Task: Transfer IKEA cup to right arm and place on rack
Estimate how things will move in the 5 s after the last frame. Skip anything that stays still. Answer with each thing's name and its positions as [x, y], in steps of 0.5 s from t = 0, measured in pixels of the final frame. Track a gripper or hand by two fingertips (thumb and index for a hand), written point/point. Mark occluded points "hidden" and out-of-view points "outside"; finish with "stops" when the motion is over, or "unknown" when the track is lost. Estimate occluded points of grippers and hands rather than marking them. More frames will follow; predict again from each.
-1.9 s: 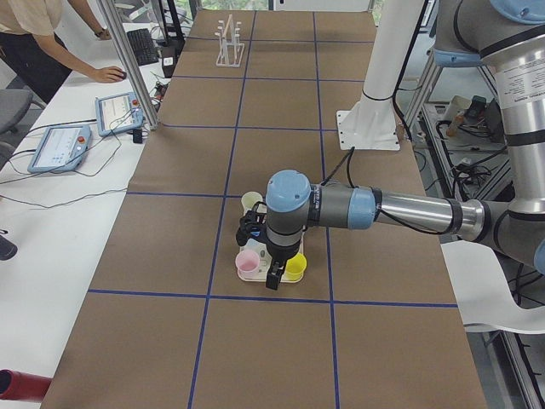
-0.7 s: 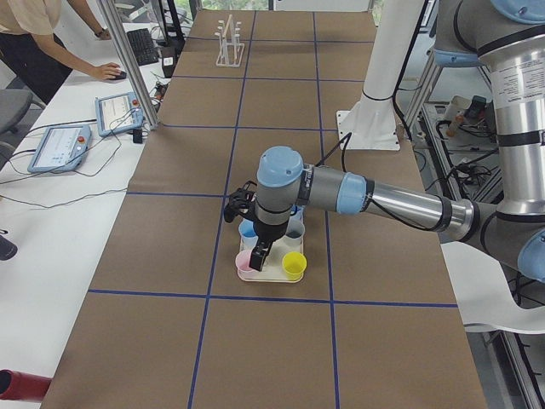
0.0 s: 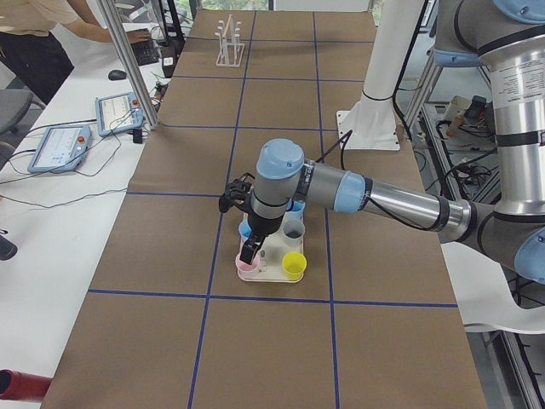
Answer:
pink cup: [248, 263] [248, 263] [248, 263] [248, 263] [248, 263] [248, 263] [248, 263] [247, 262] [247, 258] [239, 241] [220, 203]
hand on the left: [143, 32]/[152, 35] [139, 31]/[147, 34] [134, 31]/[143, 34] [130, 33]/[138, 36] [124, 52]/[132, 57] [120, 67]/[127, 73] [129, 55]/[138, 58] [131, 51]/[140, 54] [123, 62]/[131, 67] [118, 69]/[126, 75] [118, 69]/[126, 75]
robot's left gripper: [248, 262]/[264, 237] [231, 251]/[249, 227] [227, 247]/[242, 222] [230, 252]/[243, 227] [230, 273]/[242, 249] [235, 279]/[247, 255] [239, 277]/[248, 260] [239, 279]/[248, 264] [242, 270]/[243, 269] [230, 262]/[230, 262] [209, 223]/[209, 223]
robot's right gripper: outside outside outside [268, 3]/outside [268, 7]/[262, 1] [267, 7]/[262, 2] [267, 7]/[262, 1] [267, 7]/[262, 2] [267, 7]/[262, 2] [266, 7]/[261, 1] [261, 6]/[252, 0]

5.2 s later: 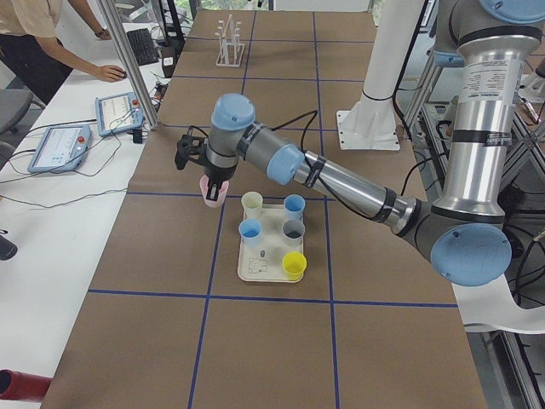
pink cup: [214, 191] [229, 112] [241, 71] [252, 60] [262, 50] stops
hand on the left: [118, 69]/[126, 75] [118, 69]/[126, 75] [111, 67]/[117, 73] [97, 62]/[102, 69] [84, 58]/[86, 65] outside outside outside outside outside outside
robot's left gripper: [211, 196]/[211, 196] [230, 111]/[230, 111] [253, 65]/[252, 65] [264, 54]/[264, 53] [267, 53]/[267, 52] [267, 54]/[267, 53] [269, 55]/[269, 54] stops
robot's right gripper: [259, 6]/[250, 1] [255, 10]/[244, 5] [251, 28]/[237, 22] [252, 48]/[236, 41] [263, 63]/[246, 55] [271, 66]/[253, 58] [274, 65]/[256, 57] [276, 64]/[257, 56] [277, 65]/[258, 57] stops

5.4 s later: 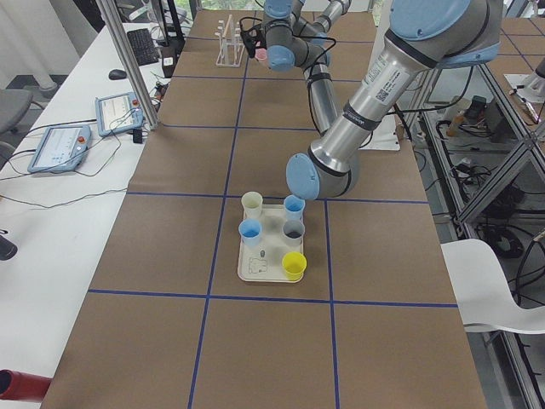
pink cup: [264, 55] [240, 37] [227, 18] [219, 6] [217, 4] [216, 4] [216, 10] [217, 15] [218, 20] [218, 24] [219, 28]
robot's left gripper: [271, 67]/[263, 48] [264, 104]/[259, 82] [255, 149]/[257, 127] [251, 175]/[256, 152] stops
robot's right gripper: [272, 66]/[259, 61] [250, 50]/[239, 44] [235, 24]/[224, 16] [227, 4]/outside outside outside [220, 3]/[209, 3] [221, 7]/[211, 7] [222, 10]/[212, 10] [222, 12]/[212, 13] [223, 14]/[213, 15]

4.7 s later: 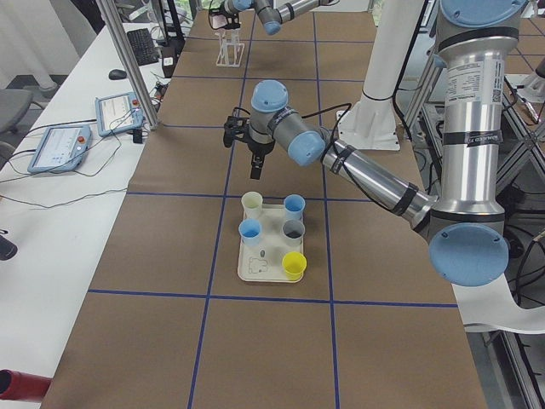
robot's left gripper: [254, 177]/[258, 153] [254, 177]/[258, 153] [253, 177]/[258, 153] [253, 176]/[258, 153] [253, 178]/[258, 154] [249, 183]/[254, 159] [251, 195]/[256, 174] [248, 209]/[254, 189] [246, 208]/[253, 189] [244, 210]/[251, 195] [245, 212]/[250, 201]
robot's right gripper: [222, 13]/[213, 14] [223, 15]/[213, 16] [223, 16]/[213, 17] [225, 15]/[211, 17] [221, 11]/[206, 9] [230, 21]/[215, 11] [238, 26]/[227, 15] [246, 37]/[237, 27] [248, 40]/[239, 31] stops

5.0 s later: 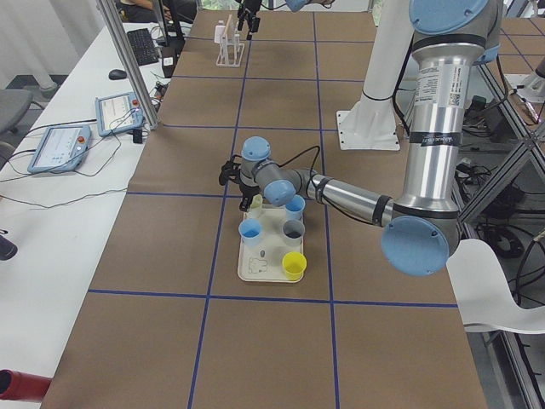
cream cup: [253, 204] [254, 198] [247, 163] [239, 128] hidden hidden hidden hidden hidden hidden hidden
robot's left gripper: [245, 211]/[250, 201] [251, 206]/[251, 205] [242, 197]/[242, 197] [238, 153]/[239, 152] [248, 93]/[248, 93] [263, 68]/[263, 68] [269, 65]/[269, 64] stops
robot's right gripper: [249, 40]/[240, 31] [249, 40]/[240, 31] [248, 40]/[239, 32] [247, 48]/[235, 41] [251, 58]/[237, 51] [264, 67]/[245, 59] [277, 73]/[257, 66] [281, 73]/[260, 66] stops

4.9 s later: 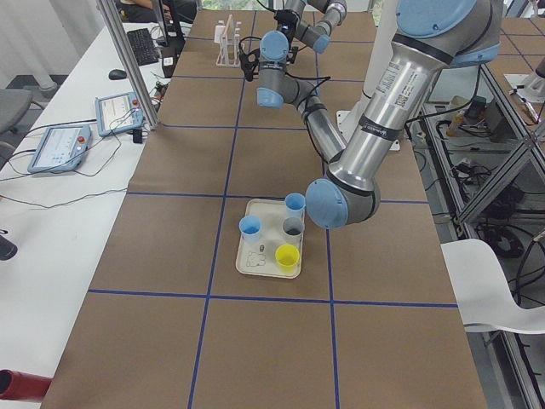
robot's left gripper: [269, 70]/[269, 69] [269, 72]/[267, 64] [266, 81]/[259, 58] [253, 114]/[250, 90] [244, 161]/[248, 137] [238, 194]/[246, 170] [240, 198]/[248, 174] stops
robot's right gripper: [283, 71]/[264, 64] [280, 71]/[265, 67] [274, 70]/[260, 65] [251, 47]/[238, 42] [228, 18]/[216, 9] outside outside outside outside [221, 0]/[212, 1] [222, 4]/[214, 5]

